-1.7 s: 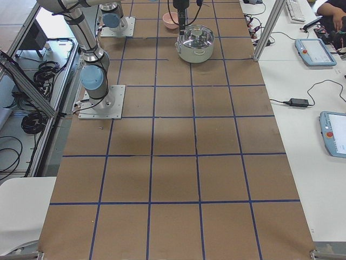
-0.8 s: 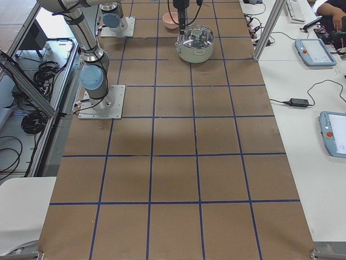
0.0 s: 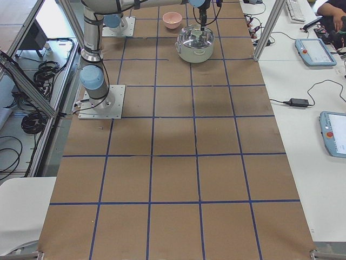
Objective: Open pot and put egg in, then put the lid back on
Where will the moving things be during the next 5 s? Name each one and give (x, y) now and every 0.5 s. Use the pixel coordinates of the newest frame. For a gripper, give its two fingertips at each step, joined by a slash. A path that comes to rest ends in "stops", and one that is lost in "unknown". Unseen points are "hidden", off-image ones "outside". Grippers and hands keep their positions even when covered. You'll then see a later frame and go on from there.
glass pot lid: (196, 36) (196, 36) (196, 36) (196, 35) (197, 33) (197, 31) (194, 36) (191, 40) (188, 44) stops
robot's left gripper: outside outside outside (171, 5)/(169, 9) (171, 12)/(168, 18) (172, 14)/(167, 20) (172, 15)/(168, 20) (173, 17)/(168, 21) (174, 18)/(168, 23) stops
robot's right gripper: (202, 20)/(203, 30) (200, 21)/(200, 30) (197, 25)/(197, 34) (199, 28)/(199, 33) (199, 28)/(200, 33) (199, 23)/(199, 28) (195, 26)/(195, 33) (191, 34)/(191, 40) stops

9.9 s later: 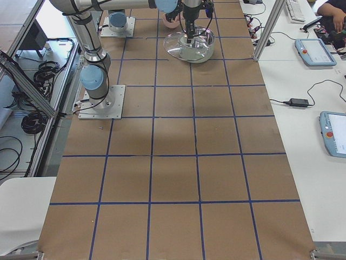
glass pot lid: (187, 45) (187, 45) (187, 45) (187, 45) (187, 45) (187, 45) (187, 45) (189, 43) (191, 41) (197, 35) (200, 32)
robot's left gripper: (173, 22)/(169, 25) (178, 17)/(175, 20) (186, 6)/(185, 9) (196, 17)/(195, 20) (200, 33)/(200, 36) (202, 39)/(202, 43) (200, 34)/(201, 40) (194, 10)/(193, 17) outside outside outside
robot's right gripper: (188, 36)/(189, 42) (188, 36)/(189, 42) (188, 36)/(189, 42) (188, 36)/(189, 42) (188, 36)/(189, 42) (188, 36)/(189, 42) (188, 36)/(189, 42) (188, 36)/(189, 42) (193, 32)/(194, 38) (204, 24)/(205, 29) (201, 23)/(202, 28)

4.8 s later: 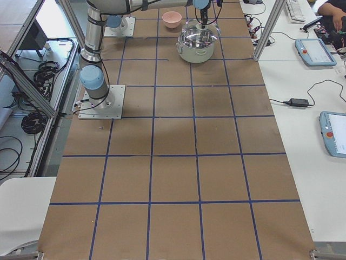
robot's right gripper: (203, 22)/(204, 28) (200, 24)/(201, 29) (200, 24)/(201, 30) (199, 26)/(200, 31) (199, 27)/(200, 32) (199, 28)/(200, 33) (199, 28)/(200, 33) (199, 28)/(200, 33) (198, 25)/(200, 34) (198, 21)/(200, 31) (194, 17)/(195, 27)

